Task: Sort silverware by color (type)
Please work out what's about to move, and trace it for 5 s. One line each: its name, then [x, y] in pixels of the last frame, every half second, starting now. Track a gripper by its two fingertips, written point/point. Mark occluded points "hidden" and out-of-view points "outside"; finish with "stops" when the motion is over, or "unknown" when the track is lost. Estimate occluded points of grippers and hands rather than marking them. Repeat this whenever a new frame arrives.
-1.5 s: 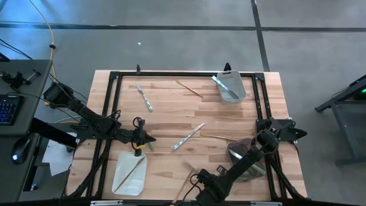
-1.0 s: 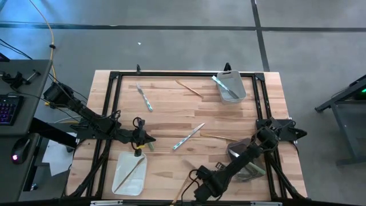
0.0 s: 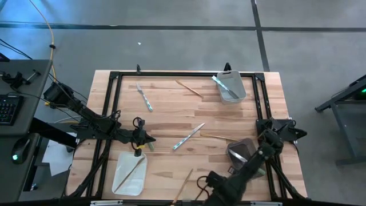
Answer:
robot's right gripper: [225, 186]/[225, 186] [244, 179]/[244, 179] [261, 180]/[261, 180] [257, 176]/[257, 176] [257, 172]/[260, 169] [246, 152]/[246, 152] [254, 162]/[254, 162] [260, 174]/[260, 174] [257, 165]/[257, 165] [212, 162]/[212, 162] [191, 164]/[191, 164]

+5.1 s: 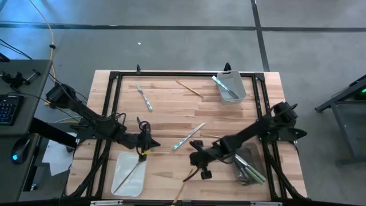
wooden utensil: [182, 187] [182, 187] [182, 187] [182, 186] [177, 178] [169, 166] [171, 163] [172, 162] [172, 167] stops
robot's left gripper: [160, 145]/[160, 145] [164, 141]/[164, 141] [166, 140]/[166, 140] [166, 138]/[166, 138] [166, 138]/[166, 138] [168, 144]/[168, 144] [174, 151]/[174, 152] stops
robot's right gripper: [191, 165]/[191, 164] [191, 164]/[188, 159] [195, 171]/[191, 167] [193, 173]/[190, 169] [191, 167]/[191, 167] [190, 160]/[190, 160] [188, 158]/[188, 157] [188, 152]/[188, 151] [188, 139]/[188, 138] [187, 131]/[187, 131] [188, 122]/[188, 121]

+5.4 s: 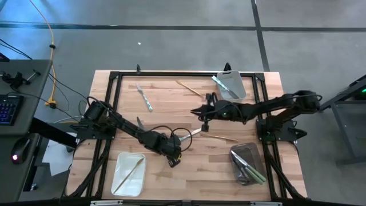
robot's left gripper: [173, 150]/[175, 153] [172, 157]/[172, 158] [177, 153]/[177, 153] [172, 158]/[173, 161] [163, 156]/[165, 161] [159, 159]/[161, 164] [158, 163]/[158, 164] [162, 162]/[162, 162] [165, 162]/[165, 162] [164, 165]/[164, 165] [166, 165]/[166, 166]
robot's right gripper: [191, 111]/[191, 111] [192, 108]/[192, 108] [195, 113]/[195, 112] [196, 121]/[196, 120] [197, 124]/[197, 123] [197, 124]/[197, 123] [196, 124]/[197, 124] [197, 130]/[197, 129] [201, 142]/[201, 141] [199, 145]/[199, 140] [199, 145]/[199, 140]

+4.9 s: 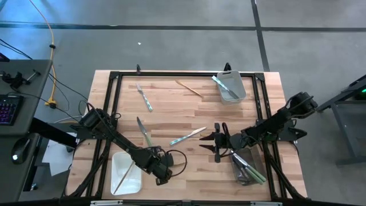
wooden utensil: [169, 165] [170, 166] [168, 169] [169, 167] hidden hidden hidden [184, 149] [185, 148] stops
robot's left gripper: [165, 166]/[165, 166] [181, 159]/[182, 163] [182, 157]/[183, 161] [175, 160]/[176, 161] [178, 163]/[178, 163] [184, 154]/[184, 154] [188, 145]/[188, 145] [188, 147]/[188, 147] [178, 148]/[179, 151] [149, 178]/[149, 180] [130, 164]/[130, 164]
robot's right gripper: [199, 145]/[199, 140] [199, 145]/[199, 140] [199, 145]/[199, 140] [199, 145]/[199, 140] [201, 146]/[201, 141] [198, 151]/[198, 143] [189, 154]/[188, 144] [180, 150]/[179, 145] [178, 147]/[178, 146] stops

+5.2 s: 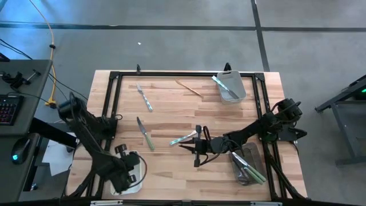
wooden utensil: [186, 146] [186, 146] [186, 146] [153, 168] [144, 173] [141, 170] stops
white rectangular tray: [126, 173] [134, 171] [140, 169] [141, 169] [141, 168] [141, 167] stops
wooden utensil: [126, 173] [133, 171] [140, 169] [141, 169] stops
robot's left gripper: [134, 162]/[134, 162] [148, 162]/[148, 162] [153, 165]/[153, 165] [139, 167]/[139, 167] [136, 164]/[136, 164] [137, 164]/[137, 164] [137, 164]/[137, 164] [140, 164]/[140, 164] [150, 164]/[150, 164] [173, 155]/[173, 155] [182, 132]/[182, 132]
robot's right gripper: [179, 145]/[179, 145] [180, 145]/[180, 145] [179, 146]/[179, 146] [159, 161]/[158, 160] [147, 171]/[147, 171] [147, 162]/[147, 162] [147, 164]/[146, 160] [147, 165]/[147, 164] [154, 164]/[154, 164] [173, 138]/[173, 138] [182, 115]/[182, 115]

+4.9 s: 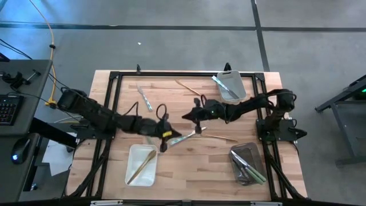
knife with blue patterned handle: [188, 136] [188, 136] [188, 136] [188, 136] [188, 136] [188, 136] [188, 136] [188, 135] [191, 128] [197, 113] [204, 97]
robot's left gripper: [181, 135]/[181, 135] [184, 124]/[184, 124] [174, 122]/[174, 122] [171, 114]/[171, 114] [170, 110]/[170, 110] [169, 107]/[169, 107] [170, 102]/[170, 102] [170, 103]/[170, 103] [169, 101]/[169, 101] stops
robot's right gripper: [182, 118]/[182, 118] [183, 108]/[183, 108] [185, 109]/[185, 109] [191, 111]/[191, 111] [187, 115]/[188, 115] [183, 129]/[183, 124] [182, 141]/[181, 135] [185, 138]/[184, 133] [185, 130]/[185, 130] [186, 122]/[186, 122] [199, 98]/[199, 97]

